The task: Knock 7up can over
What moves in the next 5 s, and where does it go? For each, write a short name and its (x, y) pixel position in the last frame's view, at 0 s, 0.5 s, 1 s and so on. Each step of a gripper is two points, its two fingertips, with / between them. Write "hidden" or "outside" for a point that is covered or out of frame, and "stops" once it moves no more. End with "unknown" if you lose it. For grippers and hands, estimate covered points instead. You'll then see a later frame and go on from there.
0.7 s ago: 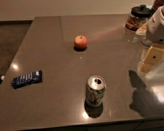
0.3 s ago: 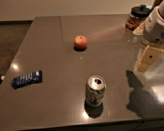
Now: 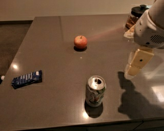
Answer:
7up can: (95, 91) (95, 91) (95, 91) (95, 91) (95, 91) (94, 88) (93, 86) (94, 74) (94, 64) (95, 57) (99, 56)
robot gripper: (127, 78)/(124, 36) (114, 88)/(107, 45) (106, 97)/(95, 52) (101, 104)/(88, 59) (100, 108)/(84, 64) (95, 102)/(85, 69) (91, 96)/(86, 74) (91, 82)/(87, 63) (91, 71)/(88, 54) (93, 65)/(90, 49) (97, 63)/(94, 48)

